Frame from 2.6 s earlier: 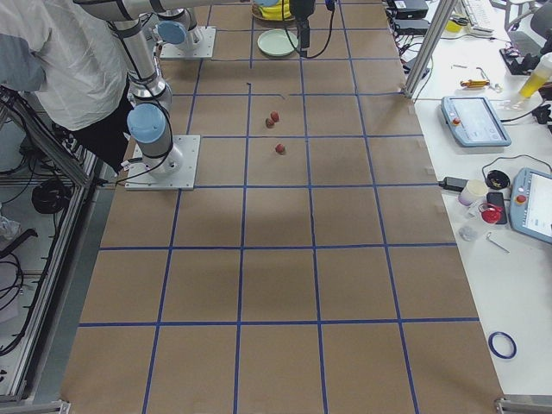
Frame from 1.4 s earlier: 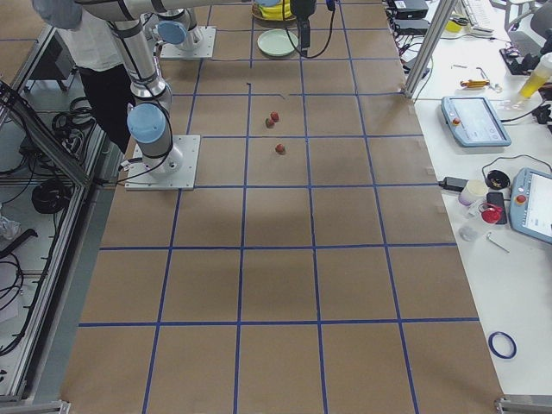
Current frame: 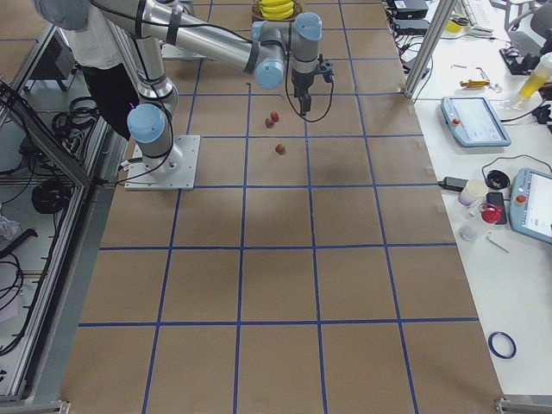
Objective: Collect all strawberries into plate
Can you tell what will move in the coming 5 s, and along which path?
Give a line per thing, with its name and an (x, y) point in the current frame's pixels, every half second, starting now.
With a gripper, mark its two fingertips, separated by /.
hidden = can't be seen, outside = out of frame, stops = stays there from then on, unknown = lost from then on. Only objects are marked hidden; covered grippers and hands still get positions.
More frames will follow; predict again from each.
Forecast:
red strawberry: (280, 149) (280, 149) (280, 149) (282, 142) (284, 129) (286, 116) (285, 106) (281, 100) (278, 94) stops
robot's right gripper: (296, 101)/(302, 119) (286, 128)/(291, 144) (286, 135)/(286, 152) (281, 139)/(280, 155) (281, 145)/(281, 152) (289, 119)/(289, 125) (278, 91)/(278, 96) (275, 84)/(275, 91) (274, 74)/(274, 89) (280, 84)/(280, 98) (277, 103)/(278, 117)

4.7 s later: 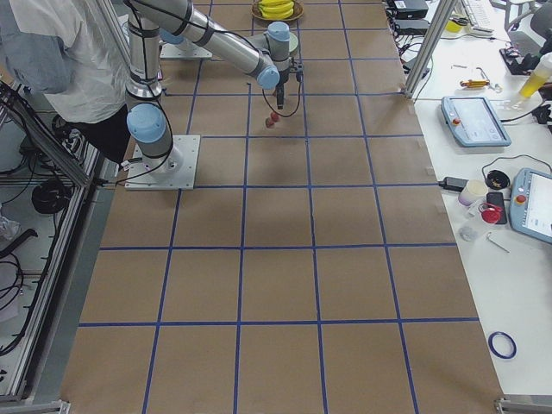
red strawberry: (274, 116) (275, 115) (276, 114) (277, 112) (280, 93) (281, 80) (278, 79) (278, 82) hidden hidden hidden
robot's right gripper: (279, 92)/(280, 106) (276, 105)/(277, 119) (273, 111)/(275, 121) (278, 109)/(278, 114) (286, 85)/(286, 91) (281, 77)/(280, 82) (278, 75)/(278, 81) (279, 72)/(278, 86) (280, 94)/(280, 109) (267, 110)/(268, 126) (266, 118)/(266, 127)

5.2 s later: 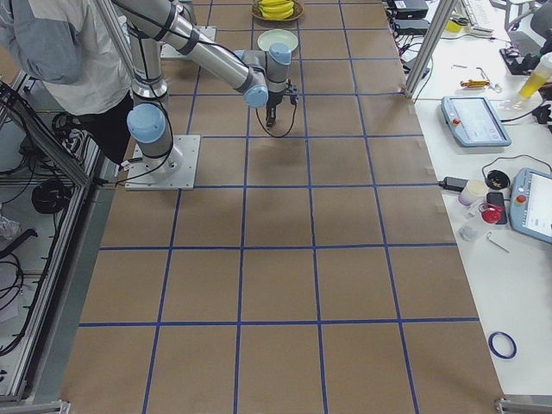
red strawberry: (269, 122) (275, 100) (281, 78) (281, 72) (279, 70) hidden hidden (275, 72) stops
robot's left gripper: outside/(286, 0) outside/(286, 0) outside outside outside outside outside/(286, 0) outside/(286, 0) outside/(286, 1) outside/(286, 2) (285, 7)/(284, 19)
robot's right gripper: (267, 121)/(268, 127) (282, 107)/(283, 112) (281, 76)/(281, 81) (277, 64)/(277, 69) (276, 62)/(276, 72) (284, 68)/(283, 84) (293, 89)/(298, 104) (293, 60)/(299, 77) (296, 40)/(301, 59) (303, 45)/(308, 62) (303, 45)/(308, 62)

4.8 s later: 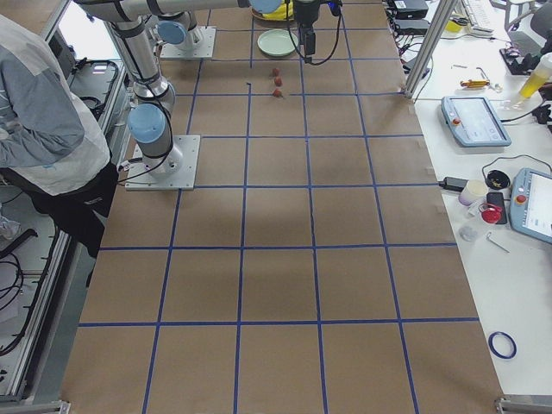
red strawberry: (275, 72) (275, 72) (275, 72) (276, 71) (276, 71) (277, 69) (283, 46) (284, 45) (285, 43) hidden hidden
robot's left gripper: outside/(285, 6) (283, 29)/(282, 40) (279, 54)/(279, 66) (276, 61)/(276, 73) (275, 64)/(276, 76) (276, 69)/(276, 73) (282, 47)/(282, 52) (275, 39)/(275, 46) (279, 43)/(279, 55) (282, 64)/(284, 75) (277, 76)/(279, 86)

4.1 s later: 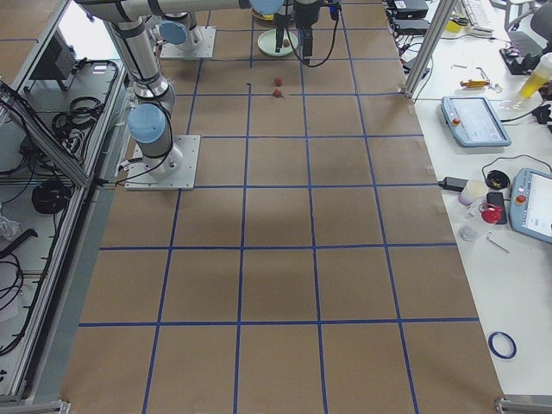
red strawberry: (277, 93) (277, 93) (277, 93) (277, 93) (277, 93) (277, 93) (277, 93) (277, 93) (277, 93) (277, 93) (280, 79)
red strawberry: (278, 82) (279, 81) (280, 80) (281, 79) (279, 67) (278, 55) hidden hidden hidden hidden hidden
robot's left gripper: (281, 47)/(281, 59) (281, 67)/(283, 78) (277, 78)/(279, 87) (280, 79)/(280, 84) (284, 57)/(284, 62) (279, 42)/(279, 47) (279, 45)/(279, 56) (281, 65)/(281, 77) (273, 83)/(273, 94) (272, 90)/(272, 97) (277, 86)/(277, 89)

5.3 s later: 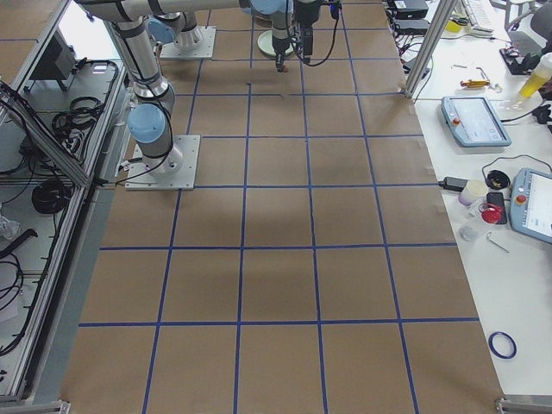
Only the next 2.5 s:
red strawberry: (283, 69) (275, 47) (270, 40) stops
robot's left gripper: (280, 72)/(279, 75) (270, 45)/(269, 48) (264, 34)/(263, 37) (276, 26)/(275, 37) outside/(297, 7) outside

